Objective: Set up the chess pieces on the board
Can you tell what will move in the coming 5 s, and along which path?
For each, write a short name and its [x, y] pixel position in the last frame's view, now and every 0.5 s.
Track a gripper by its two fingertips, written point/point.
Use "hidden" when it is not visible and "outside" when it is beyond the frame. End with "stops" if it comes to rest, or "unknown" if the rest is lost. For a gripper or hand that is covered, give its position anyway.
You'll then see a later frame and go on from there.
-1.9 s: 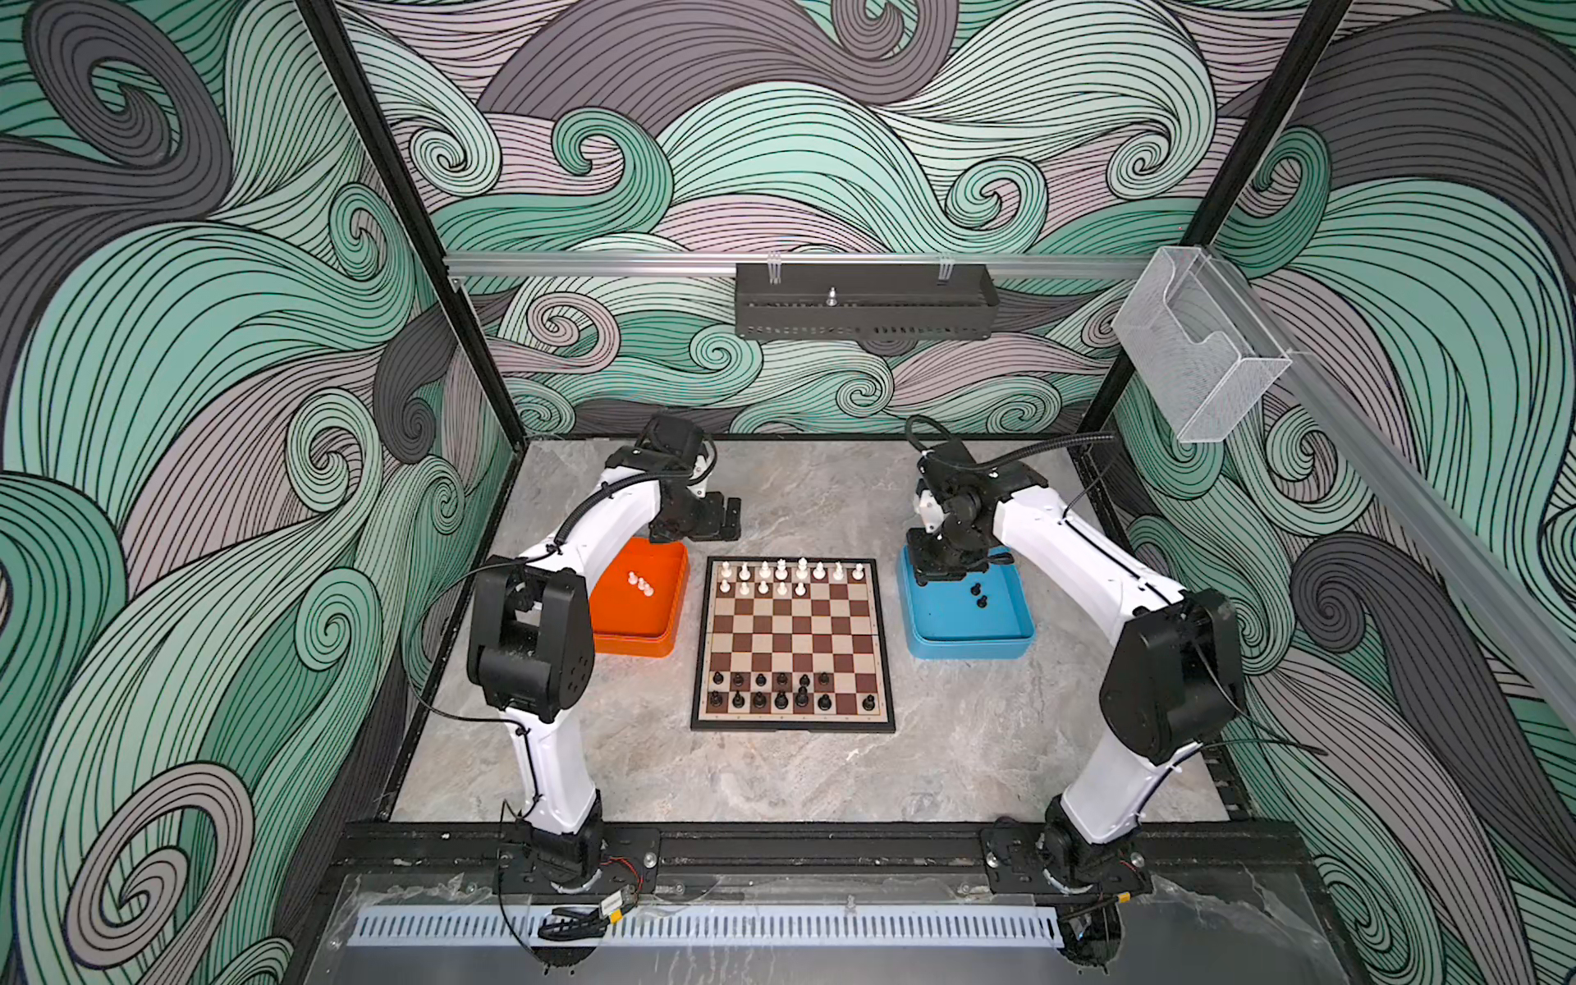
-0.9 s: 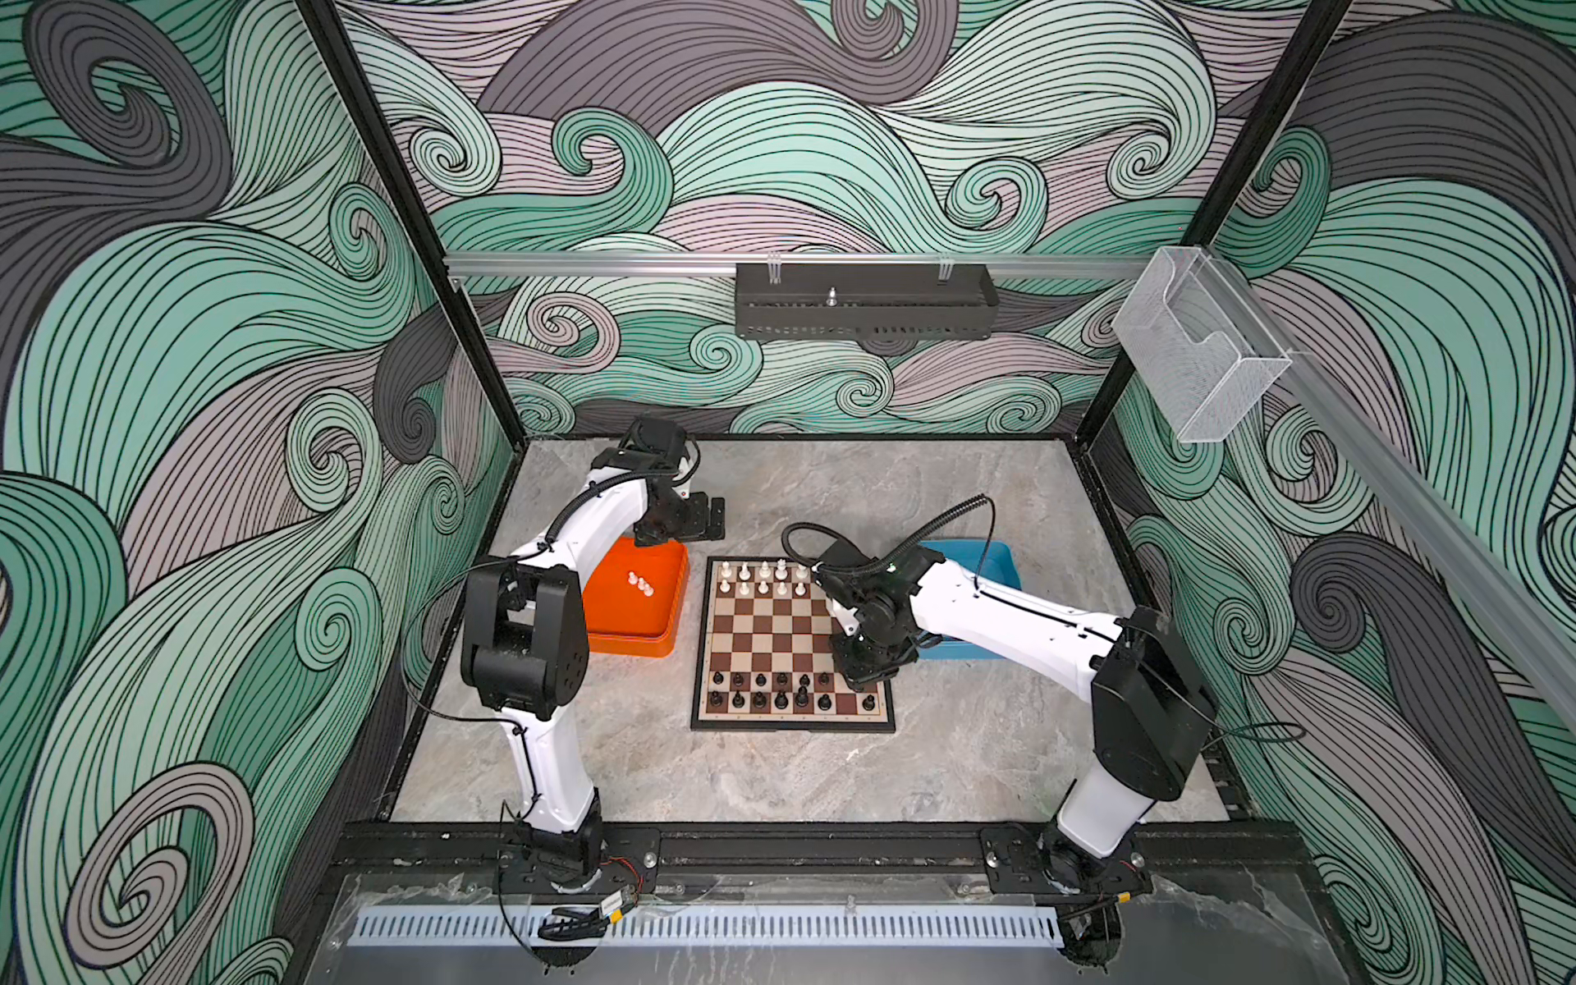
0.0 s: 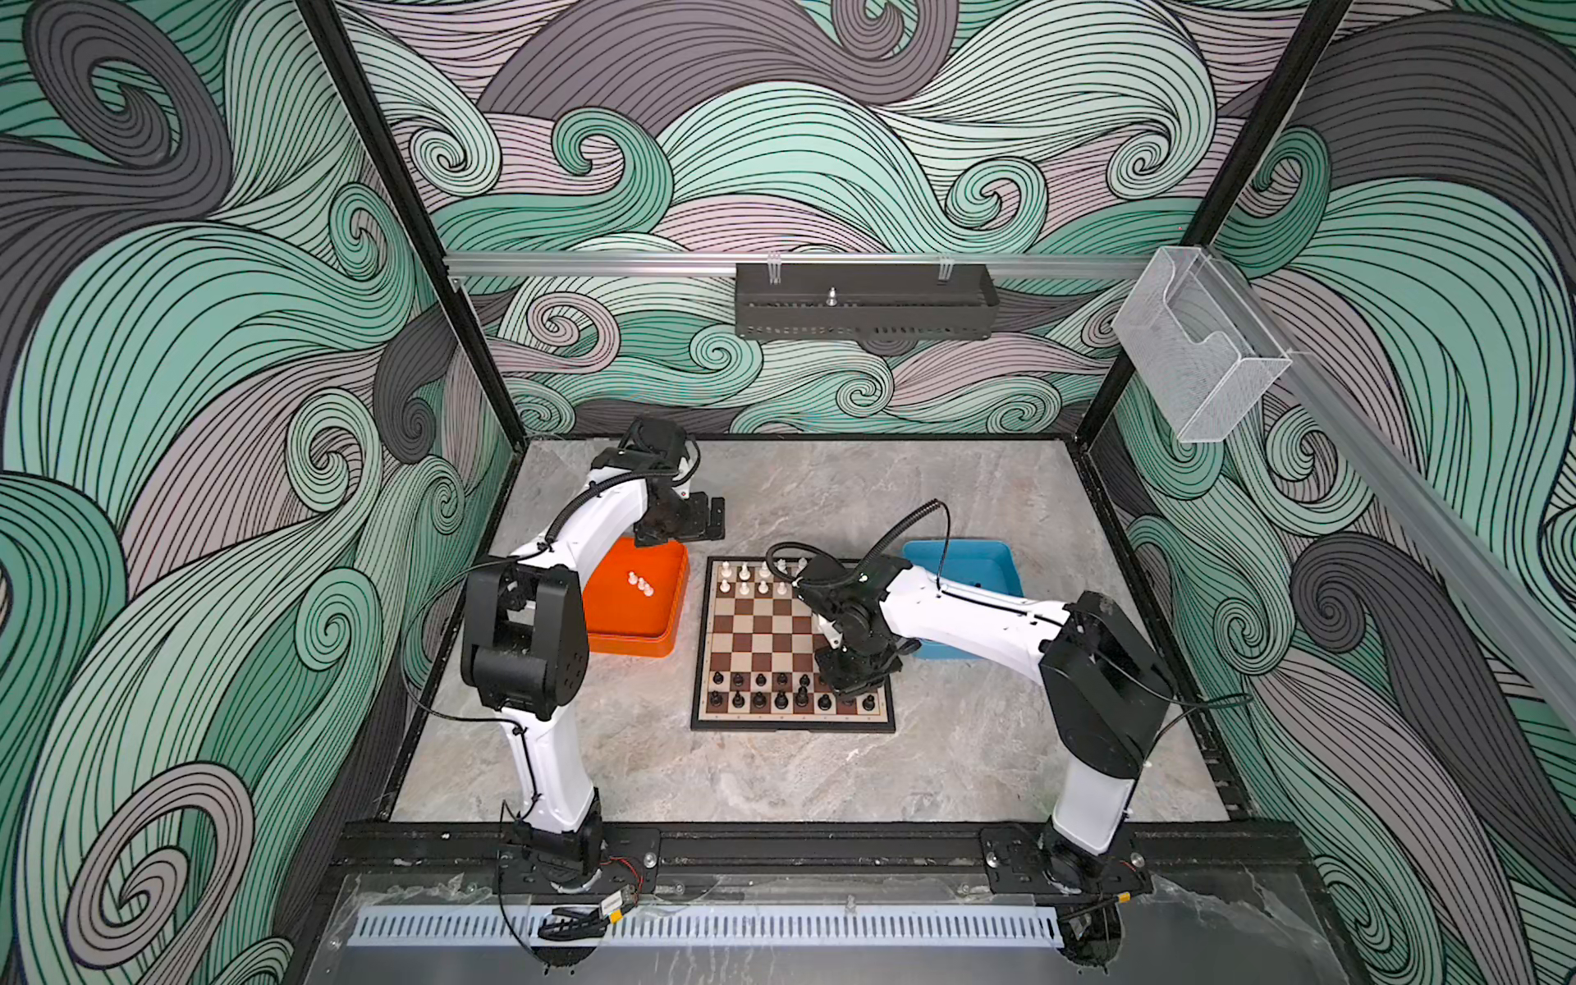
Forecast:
robot's left gripper: [669, 539]/[723, 533] [669, 539]/[723, 533] [669, 539]/[723, 533] [669, 539]/[723, 533] [669, 539]/[723, 533] [663, 540]/[718, 532] [617, 548]/[674, 530] [593, 566]/[650, 543] [601, 578]/[645, 561] [604, 572]/[633, 562] [613, 574]/[636, 565]
robot's right gripper: [845, 697]/[850, 695] [845, 699]/[851, 696] [843, 701]/[851, 698] [839, 701]/[853, 695] [838, 696]/[856, 689] [847, 637]/[870, 631] [894, 559]/[954, 563] [921, 555]/[979, 565] stops

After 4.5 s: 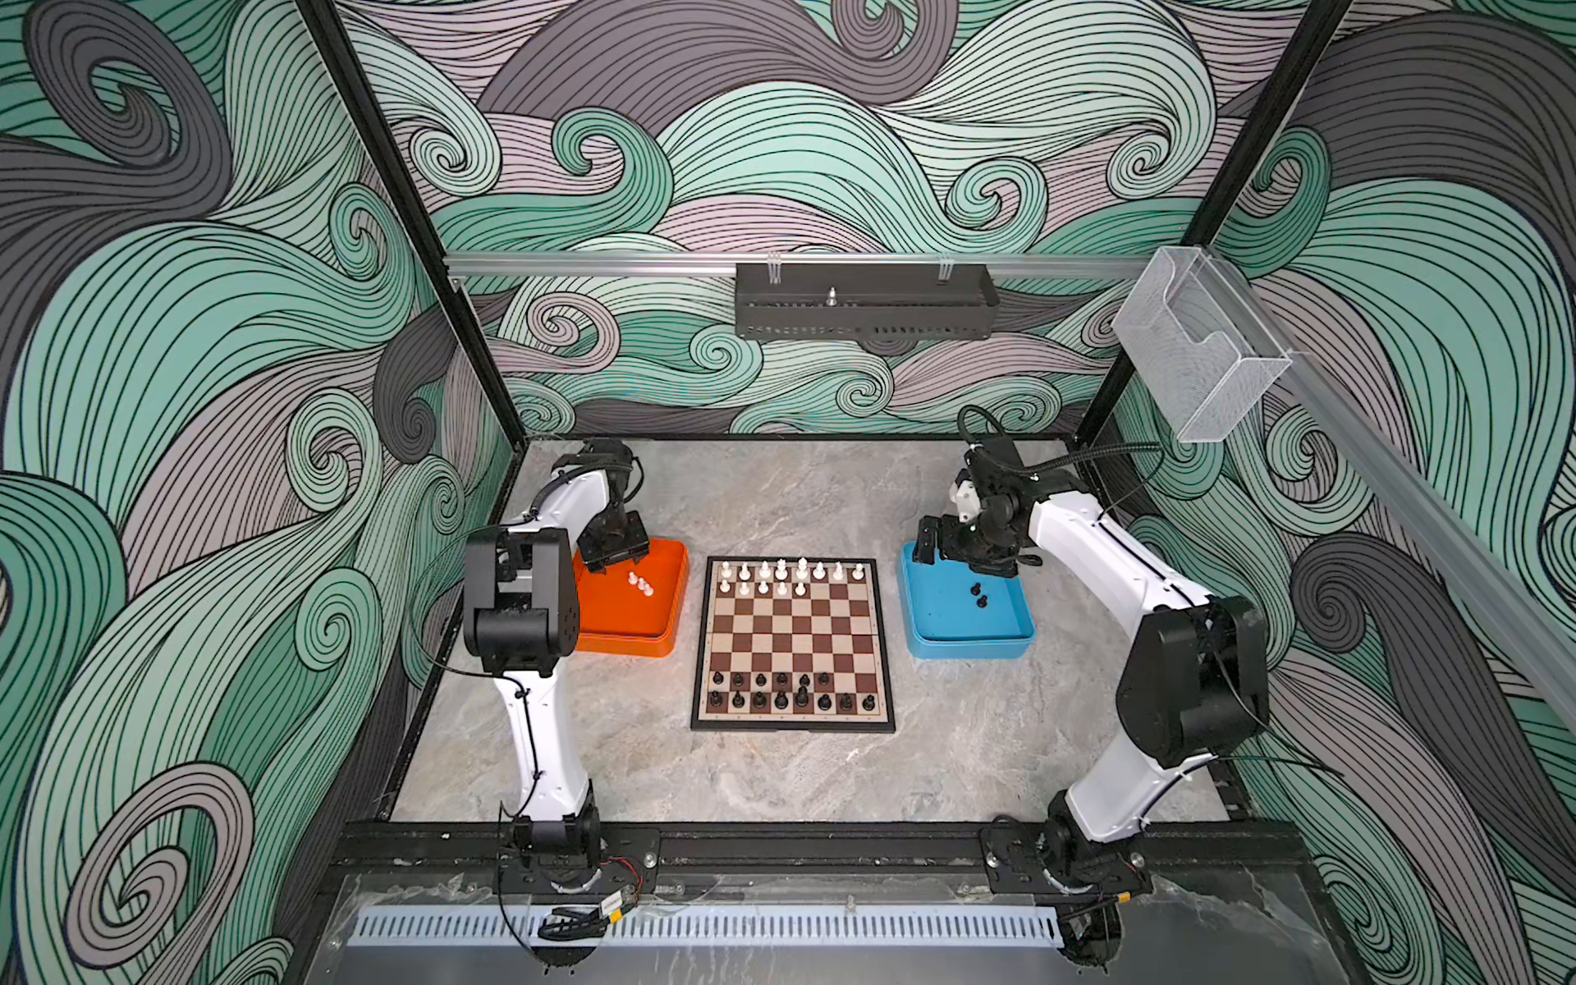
white pawn: [633, 579] [633, 579] [633, 579] [633, 579] [633, 579] [629, 579] [661, 549] [731, 552] [808, 564] [820, 580] [820, 584]
robot's left gripper: [604, 572]/[633, 562] [613, 574]/[636, 565] [620, 579]/[640, 572] [628, 579]/[638, 575] [631, 576]/[635, 575] [631, 580]/[635, 579] [645, 540]/[649, 539] [760, 541]/[764, 541] [810, 562]/[814, 563] [821, 577]/[824, 579] [820, 581]/[823, 582]

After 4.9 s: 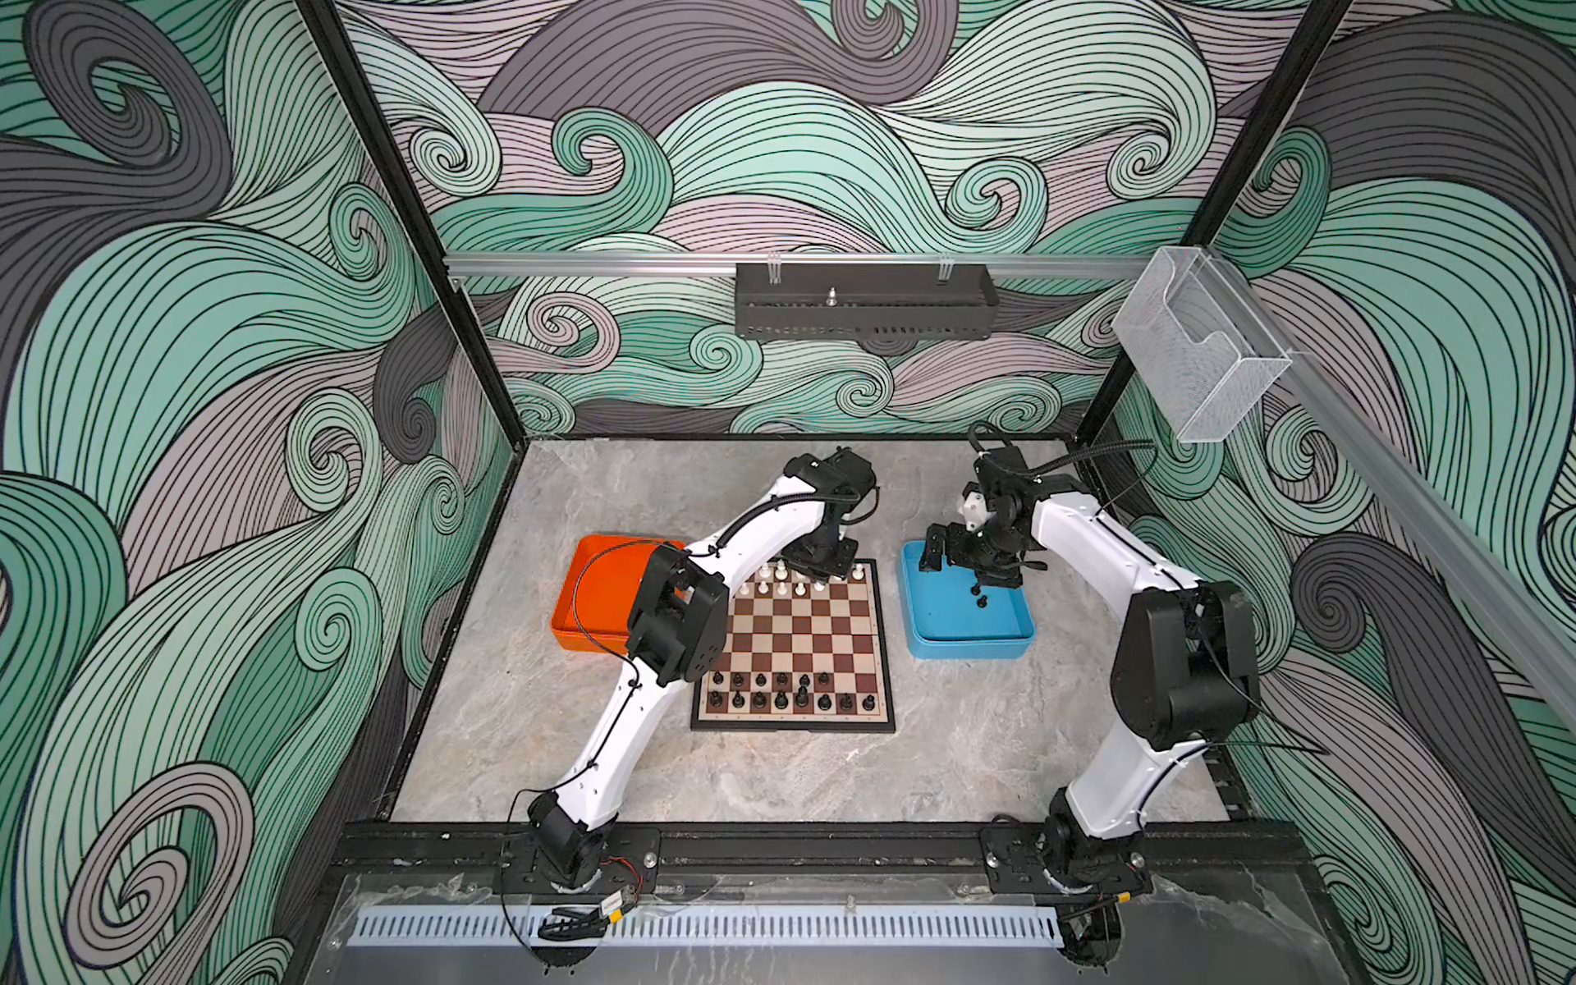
robot's left gripper: [820, 581]/[823, 582] [818, 585]/[822, 586] [820, 582]/[824, 583] [819, 583]/[822, 584] [819, 582]/[824, 584] [818, 583]/[827, 585] [818, 583]/[829, 586] [814, 582]/[832, 587] [811, 572]/[829, 577] [739, 512]/[788, 517] [598, 567]/[657, 551]

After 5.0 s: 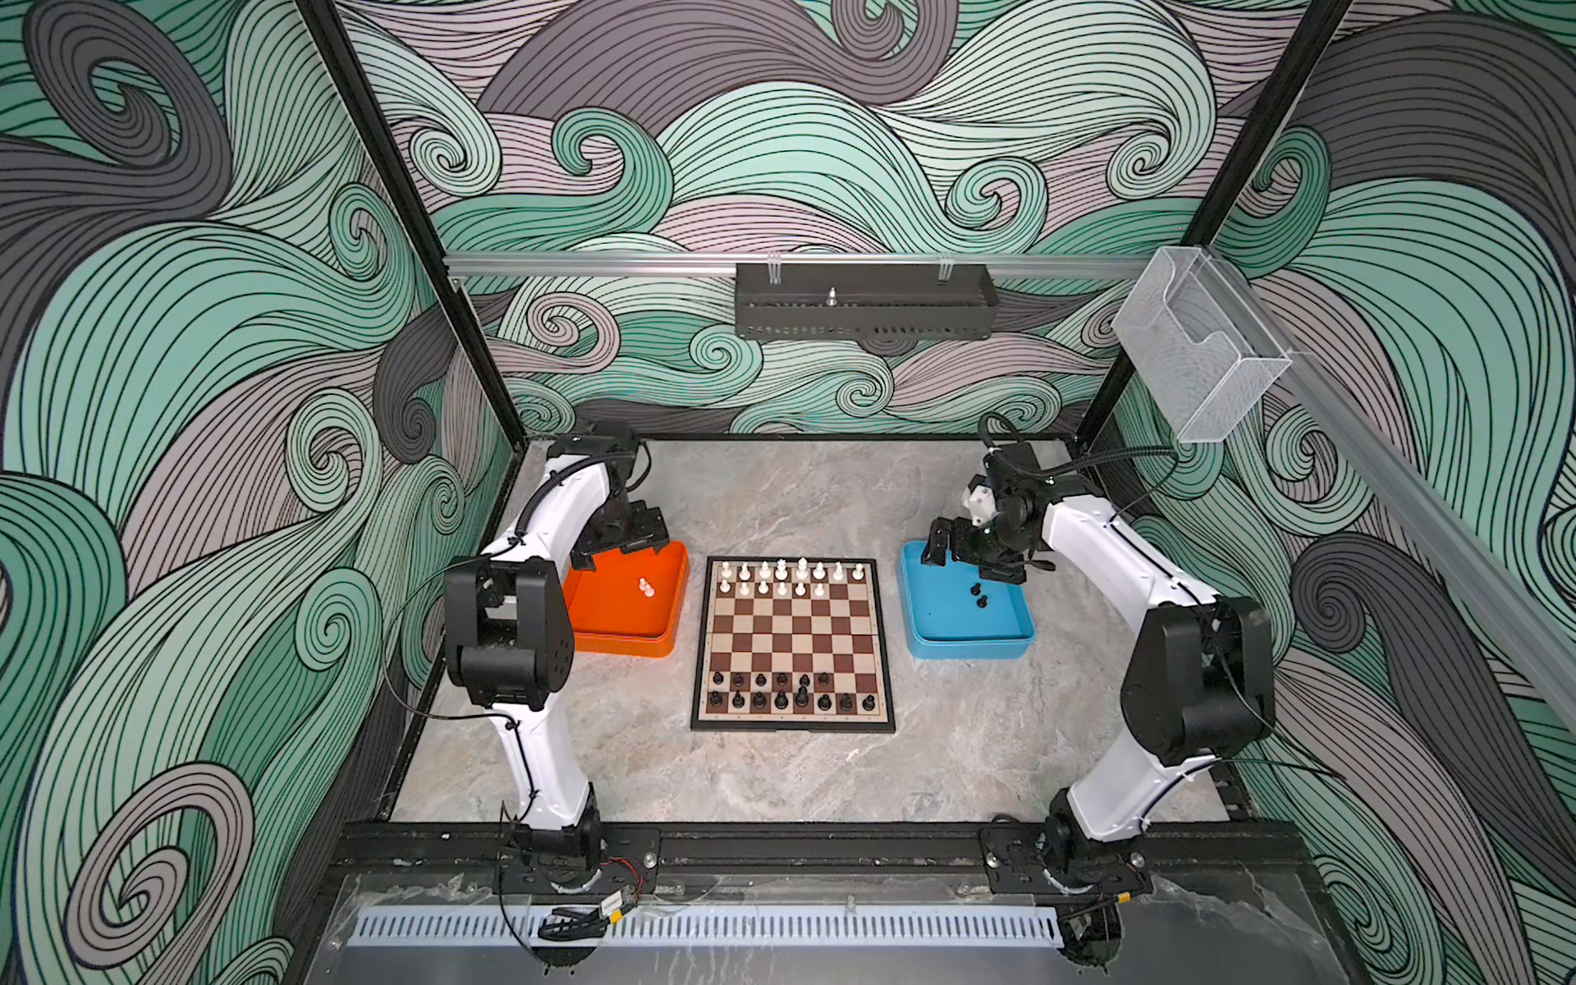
white pawn: [643, 584] [643, 584] [643, 584] [643, 584] [643, 584] [643, 584] [643, 584] [643, 584] [643, 584] [643, 582] [662, 559]
robot's left gripper: [598, 567]/[657, 550] [610, 589]/[658, 572] [618, 584]/[655, 571] [626, 585]/[649, 576] [634, 584]/[651, 578] stops

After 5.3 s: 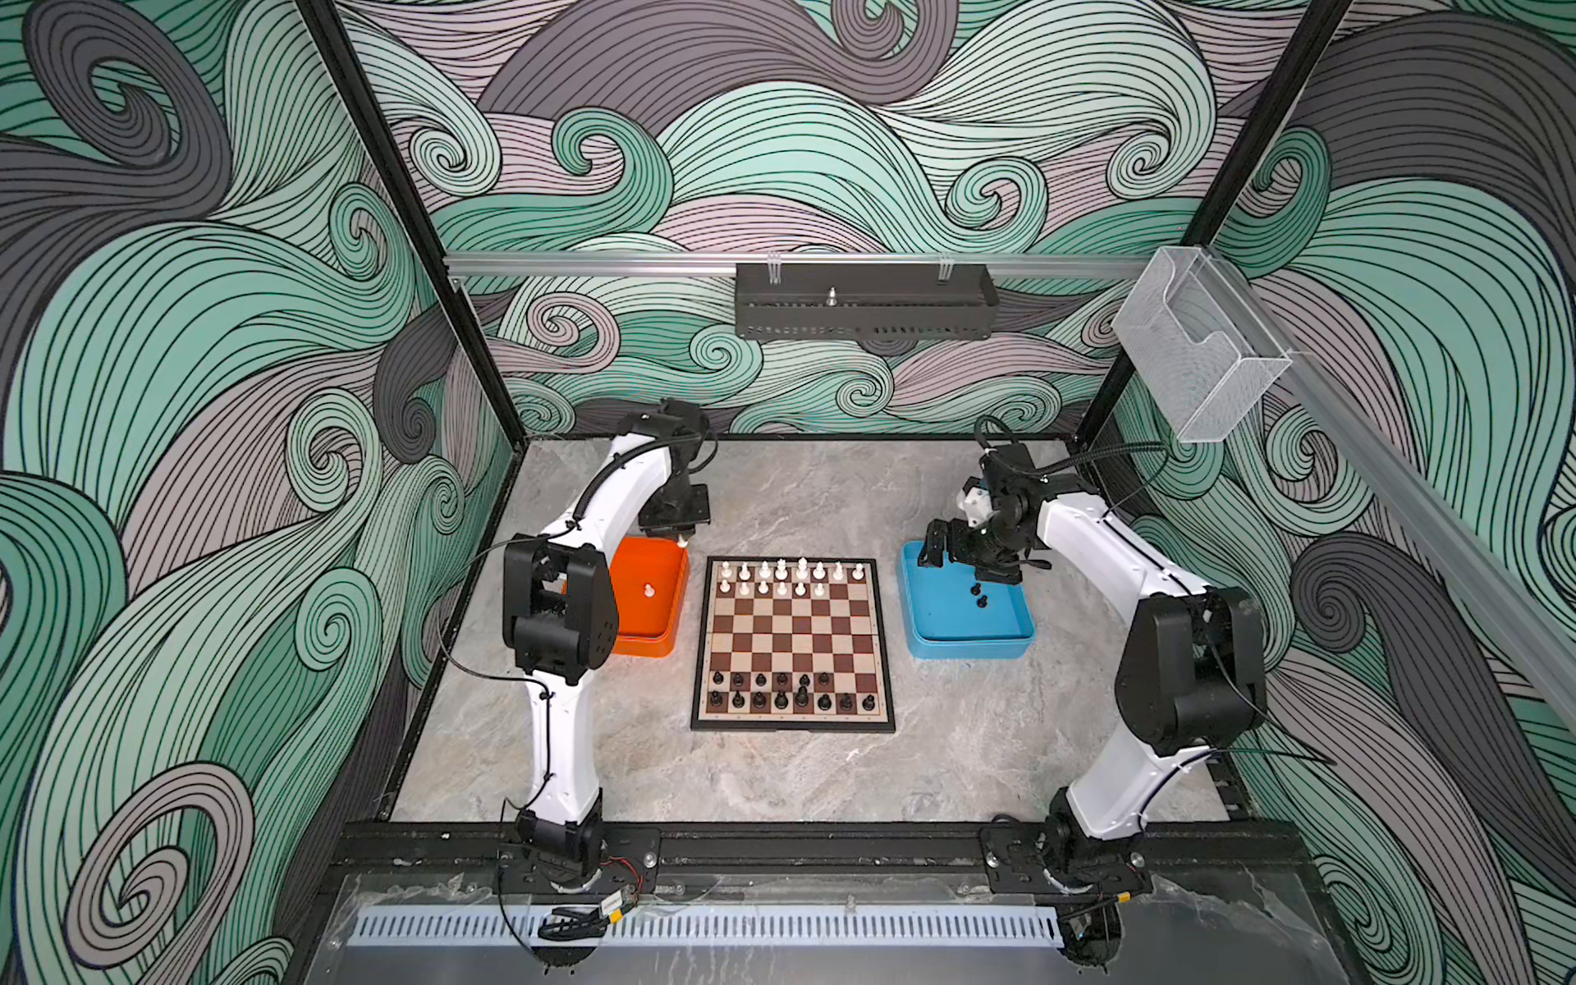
white pawn: [682, 537] [783, 557] [830, 571] [838, 583] stops
robot's left gripper: [678, 541]/[684, 540] [788, 553]/[793, 553] [827, 572]/[832, 574] [838, 581]/[842, 582] [837, 586]/[843, 588] [836, 583]/[846, 587] [833, 573]/[853, 579] [760, 503]/[815, 512] [619, 574]/[670, 565] [627, 588]/[659, 579] [634, 592]/[658, 585]

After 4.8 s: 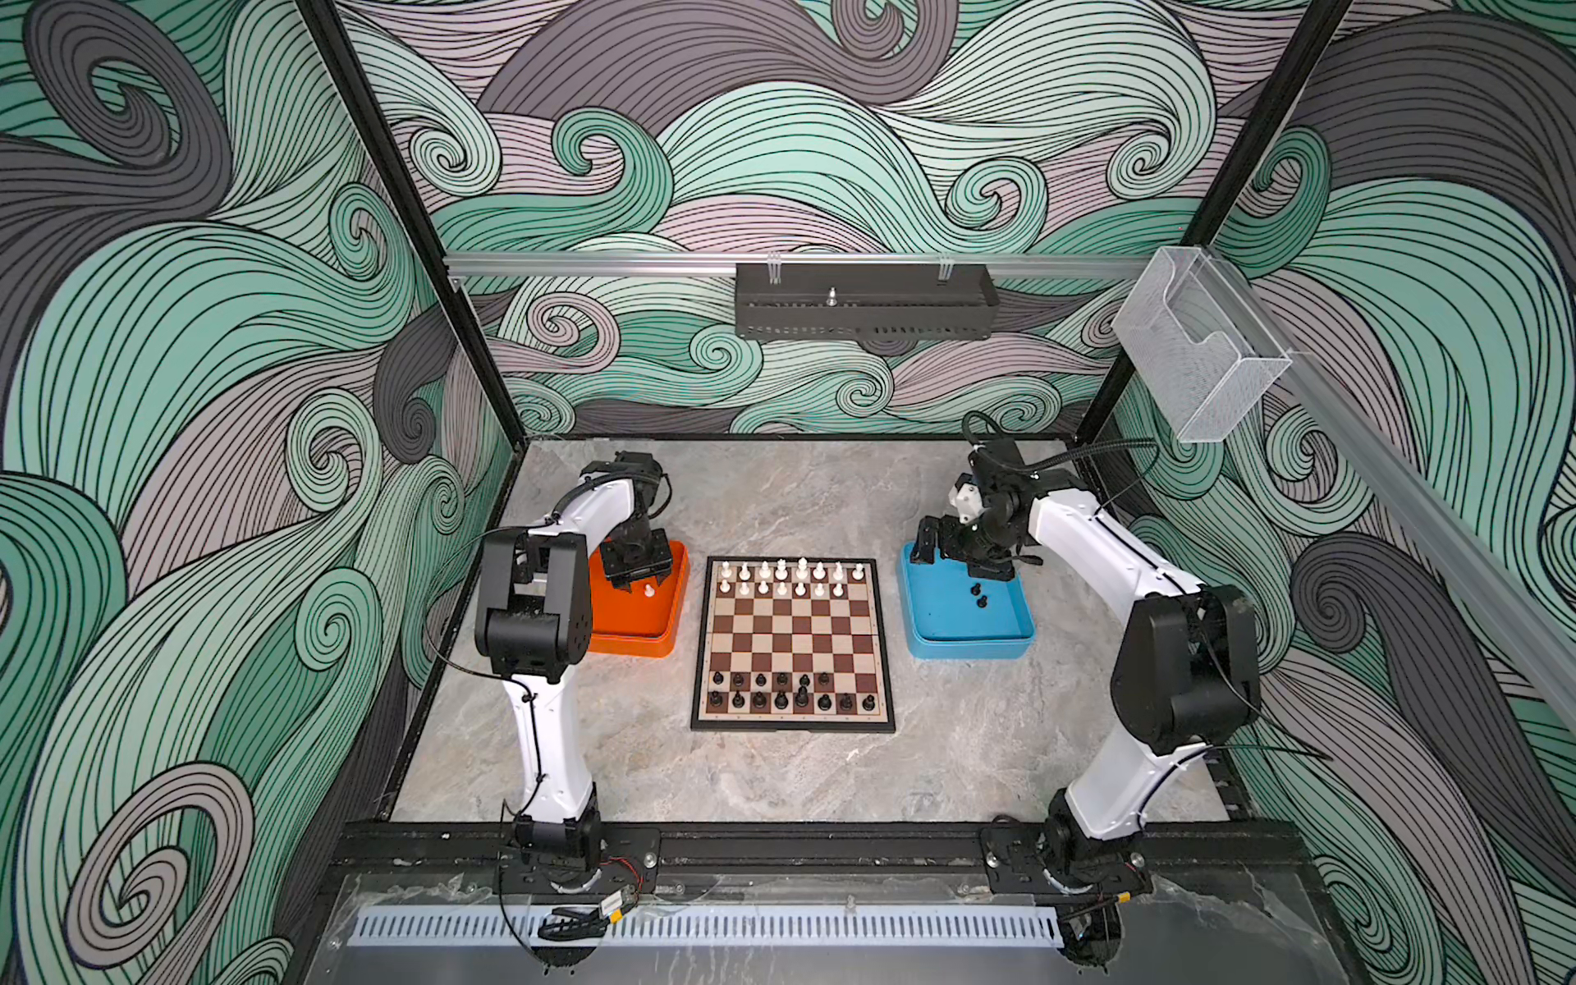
white pawn: [650, 591] [650, 591] [650, 591] [646, 589] [694, 555] [775, 562] [850, 579] [856, 585] stops
robot's left gripper: [631, 591]/[658, 583] [637, 592]/[656, 587] [642, 591]/[651, 588] [644, 591]/[649, 590] [672, 547]/[678, 546] [805, 550]/[811, 551] [850, 574]/[855, 575] [858, 582]/[863, 583] stops

